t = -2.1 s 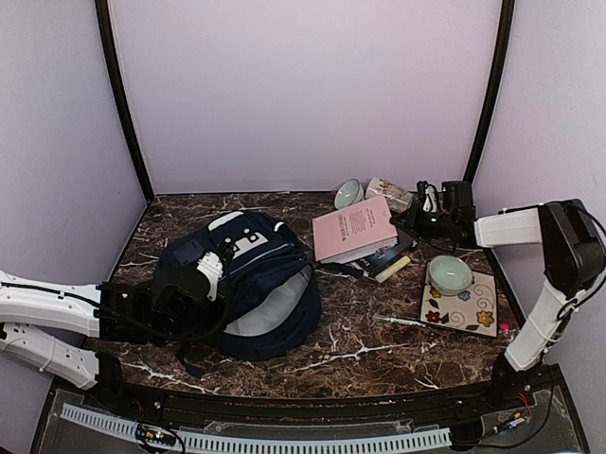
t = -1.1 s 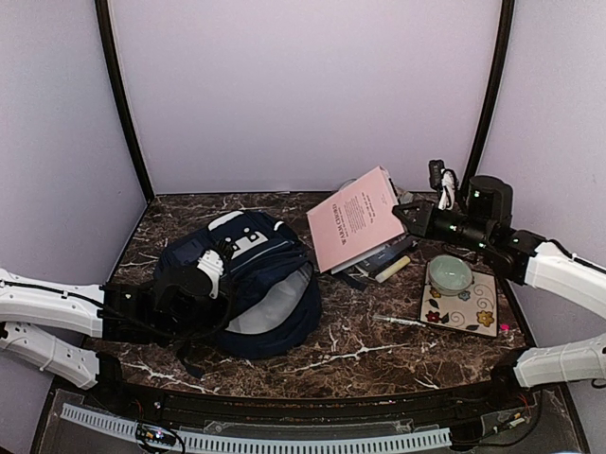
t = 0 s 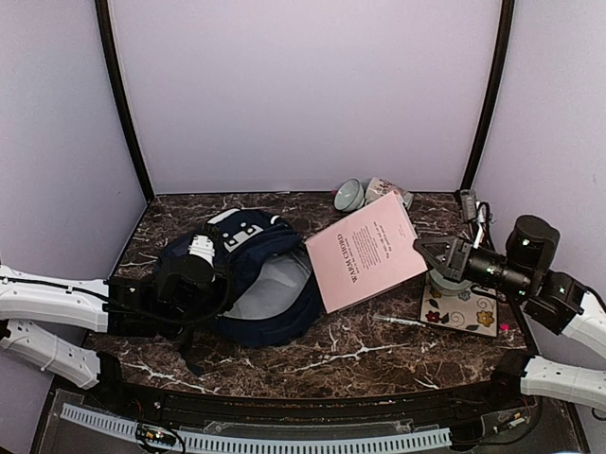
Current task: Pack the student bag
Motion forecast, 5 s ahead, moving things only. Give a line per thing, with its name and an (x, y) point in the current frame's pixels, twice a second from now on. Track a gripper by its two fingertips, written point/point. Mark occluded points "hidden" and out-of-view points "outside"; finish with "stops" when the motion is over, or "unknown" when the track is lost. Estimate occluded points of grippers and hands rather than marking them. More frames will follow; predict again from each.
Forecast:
pink book: (365, 253) (347, 266) (329, 278) (315, 275) (312, 281) (310, 285) (313, 283) (323, 288) (332, 294) stops
robot's left gripper: (229, 267)/(230, 268) (238, 261)/(239, 261) (245, 274)/(246, 274) (243, 274)/(244, 274) (242, 275)/(243, 276) (241, 277)/(242, 277) (242, 279)/(243, 279) (248, 282)/(249, 282) (250, 283)/(251, 283) (244, 280)/(245, 280) (239, 278)/(240, 278)
robot's right gripper: (415, 244)/(415, 244) (399, 263)/(399, 263) (368, 255)/(368, 255) (351, 238)/(351, 238) (353, 238)/(353, 238) (346, 247)/(346, 247) (339, 252)/(339, 252) (343, 217)/(343, 217) (343, 223)/(352, 226) (320, 334)/(347, 305) (321, 344)/(339, 308)

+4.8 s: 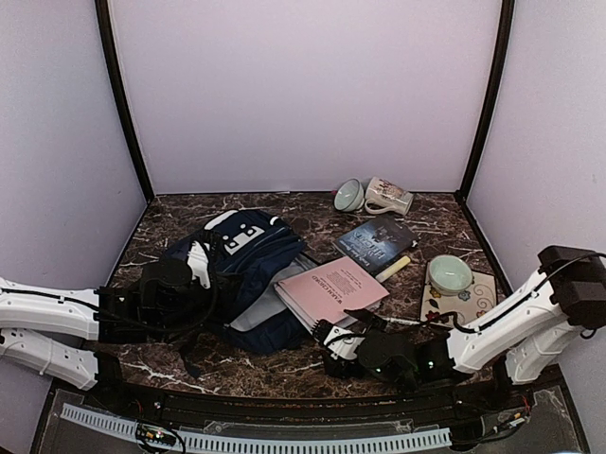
pink book: (330, 294) (330, 294) (324, 292) (313, 290) (323, 295) (303, 322) (295, 316) (283, 316) stops
navy backpack: (238, 280) (238, 280) (238, 280) (239, 281) (246, 285) (248, 289) stops
robot's left gripper: (240, 278)/(241, 278) (239, 278)/(240, 279) (239, 278)/(240, 279) (240, 282)/(242, 283) (237, 277)/(238, 277) (238, 285)/(239, 286) (241, 292)/(242, 293) (241, 291)/(241, 291) (246, 284)/(247, 284) stops
robot's right gripper: (322, 350)/(345, 312) (325, 330)/(336, 308) (318, 323)/(325, 308) (297, 323)/(302, 307) (347, 323)/(358, 300) (335, 346)/(340, 321) (327, 337)/(328, 312) (304, 332)/(304, 303) (291, 314)/(311, 269) (299, 344)/(323, 310) (311, 356)/(333, 319)

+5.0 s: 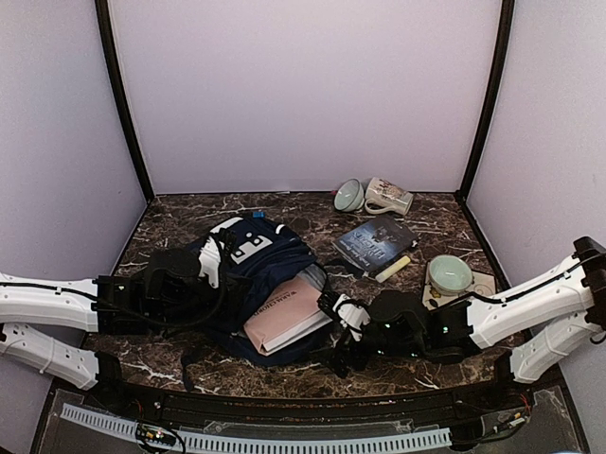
pink book: (284, 311) (284, 309) (283, 306) (272, 296) (261, 290) (256, 291) (254, 283) (257, 285) (258, 286) (256, 284) (264, 280)
navy backpack: (248, 290) (248, 290) (248, 289) (242, 285) (236, 281) stops
robot's right gripper: (311, 356)/(333, 319) (308, 341)/(334, 307) (300, 326)/(324, 300) (288, 310)/(311, 290) (270, 304)/(291, 283) (269, 290)/(294, 264) (287, 288)/(318, 267) (288, 279)/(320, 279) (283, 277)/(310, 289) (281, 277)/(295, 285) (288, 273)/(289, 273)

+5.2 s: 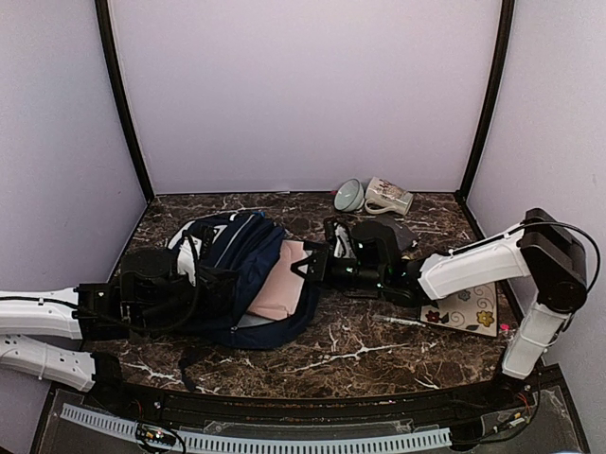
pink book: (267, 278) (257, 285) (248, 291) (251, 292) (252, 294) (251, 297) (255, 297) (264, 309) (257, 330) (262, 334) (279, 326)
navy backpack: (233, 281) (231, 283) (226, 285) (224, 287) (224, 288) (222, 290) (226, 290) (229, 299) (224, 313) (224, 317) (240, 310)
robot's left gripper: (236, 275)/(237, 276) (240, 277)/(241, 278) (241, 280)/(242, 281) (227, 279)/(228, 279) (226, 281)/(226, 282) (225, 287)/(226, 288) (231, 280)/(232, 281) (219, 276)/(234, 285) (239, 272)/(276, 297) (231, 283)/(269, 309) (257, 287)/(259, 288)
robot's right gripper: (294, 268)/(295, 268) (284, 277)/(285, 277) (264, 279)/(271, 281) (290, 284)/(322, 278) (303, 290)/(337, 281) (278, 284)/(304, 278) (268, 286)/(290, 285) (276, 290)/(279, 290) (269, 298)/(272, 297) (273, 304)/(276, 302) (290, 297)/(293, 296)

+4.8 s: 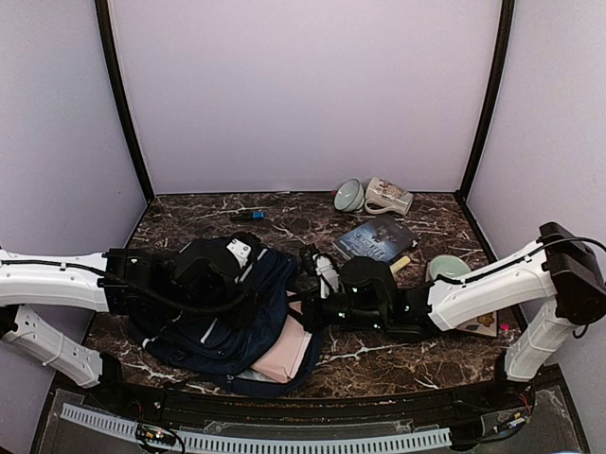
pink book: (269, 333) (295, 316) (301, 311) (294, 293) (279, 295) (270, 297) hidden hidden hidden hidden hidden
navy backpack: (225, 317) (263, 298) (286, 301) (294, 302) (285, 302) (267, 303) (247, 303) (236, 306) (234, 306) stops
dark blue book: (376, 245) (376, 245) (376, 245) (376, 245) (376, 245) (376, 245) (376, 245) (376, 245) (376, 245) (373, 245) (360, 244)
robot's left gripper: (240, 287)/(261, 299) (283, 277)/(285, 279) (294, 266)/(295, 269) (297, 267)/(299, 270) (275, 256)/(277, 258) (240, 263)/(243, 265) (232, 286)/(234, 288) (237, 244)/(275, 265) (292, 218)/(322, 226) (309, 231)/(332, 230) (313, 249)/(331, 247)
robot's right gripper: (281, 304)/(283, 302) (319, 283)/(322, 282) (326, 275)/(330, 274) (324, 266)/(327, 267) (294, 273)/(321, 272) (340, 268)/(376, 266) (386, 237)/(420, 243) (398, 215)/(427, 228) (397, 213)/(424, 227) (393, 227)/(421, 239) (374, 230)/(402, 240)

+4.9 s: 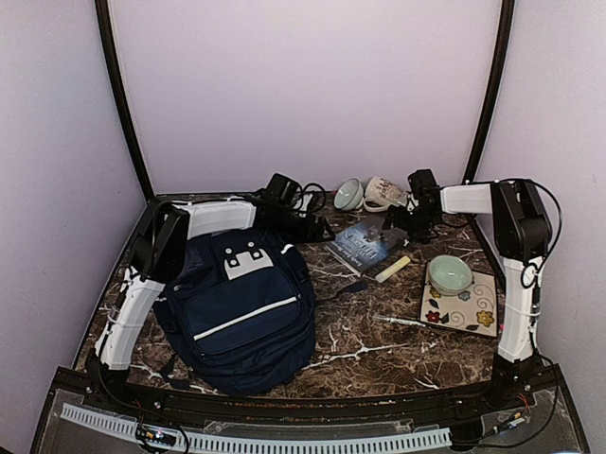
navy backpack: (234, 306) (224, 317) (217, 325) (217, 325) (217, 325) (214, 331) stops
dark blue book: (365, 244) (345, 243) (329, 242) (328, 242) (328, 244) (330, 245) (330, 246) (329, 246) (329, 245) (330, 242) (332, 237)
robot's left gripper: (315, 243)/(333, 240) (304, 260)/(319, 258) (289, 246)/(307, 247) (292, 218)/(310, 220) (291, 242)/(306, 242) (286, 234)/(304, 236) (288, 245)/(304, 248) (295, 250)/(309, 250) (296, 249)/(309, 248) (299, 252)/(310, 250) (306, 260)/(316, 257)
robot's right gripper: (382, 228)/(410, 238) (355, 233)/(382, 243) (359, 238)/(386, 249) (346, 258)/(373, 271) (330, 255)/(355, 271) (336, 257)/(360, 273) (343, 260)/(365, 278) (325, 246)/(343, 265) (329, 253)/(339, 268) (327, 251)/(342, 262) (328, 247)/(346, 255)

